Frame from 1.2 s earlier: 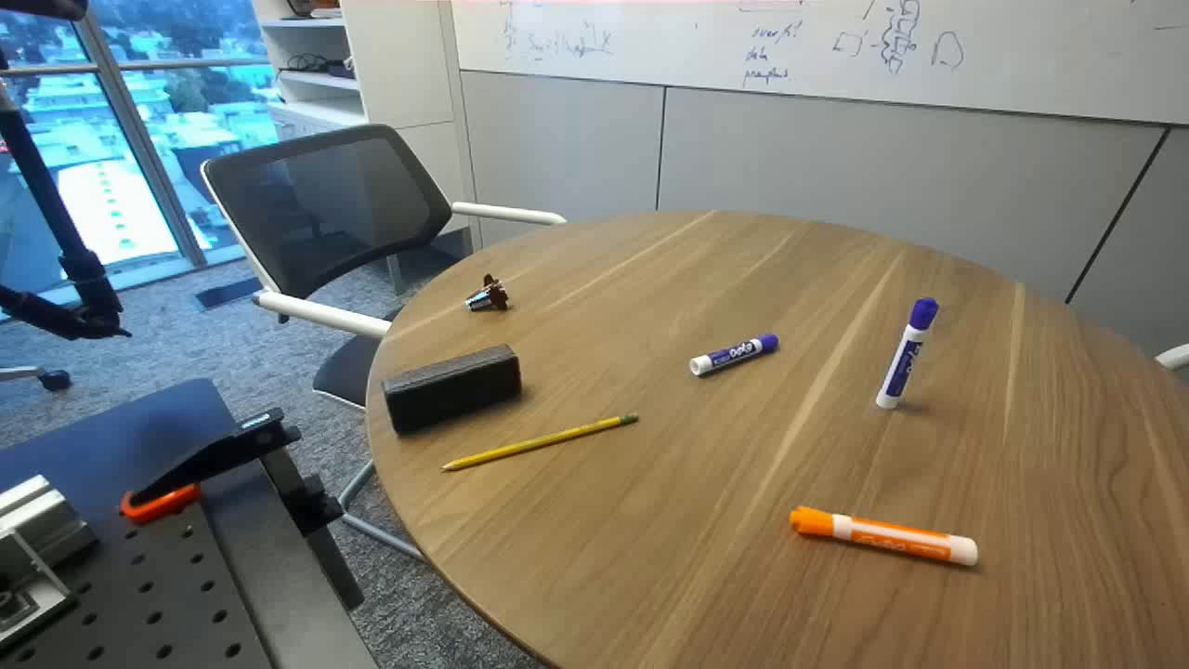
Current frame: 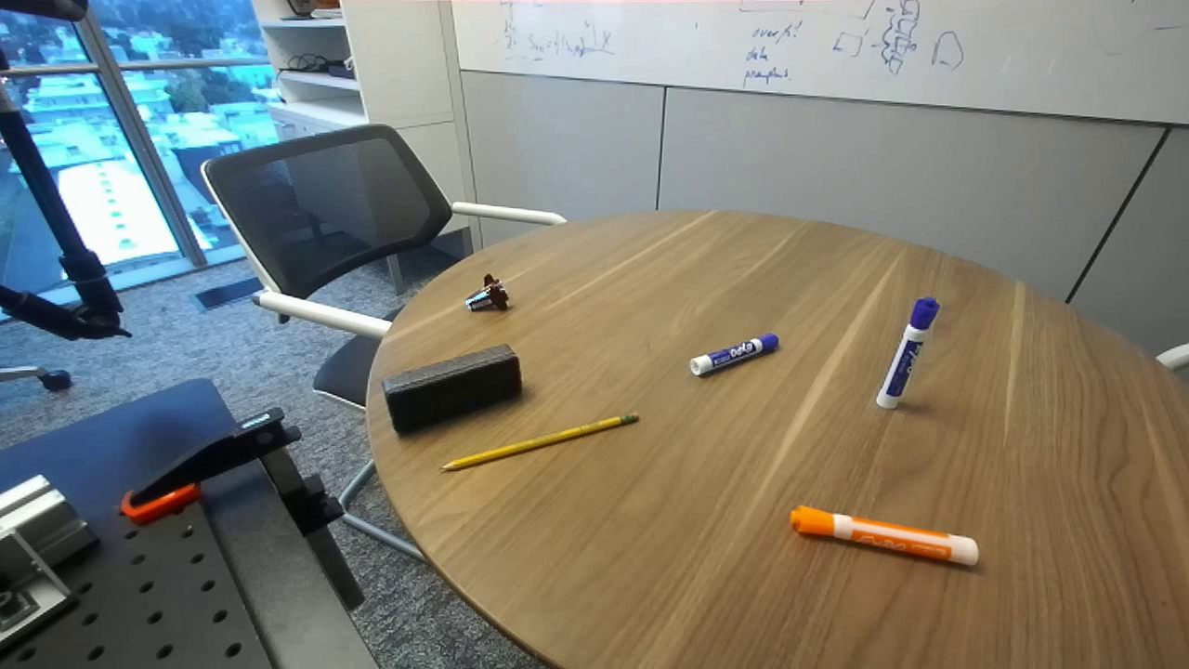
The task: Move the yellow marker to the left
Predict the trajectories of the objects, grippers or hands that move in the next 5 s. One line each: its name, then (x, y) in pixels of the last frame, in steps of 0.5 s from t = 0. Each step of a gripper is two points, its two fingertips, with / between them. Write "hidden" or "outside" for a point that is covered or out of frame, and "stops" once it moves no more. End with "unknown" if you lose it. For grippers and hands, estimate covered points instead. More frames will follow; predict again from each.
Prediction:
orange marker: (884, 535) (884, 535) (884, 535) (884, 535) (884, 535) (884, 535) (854, 455) (810, 335) (724, 229) (587, 197) (584, 245)
gripper: outside outside (998, 338)/(852, 288) (945, 512)/(856, 418) (934, 540)/(866, 449) (925, 585)/(871, 507) (915, 552)/(897, 527) (923, 451)/(907, 435) (748, 218)/(737, 212) (585, 199)/(579, 194) (607, 251)/(601, 246)

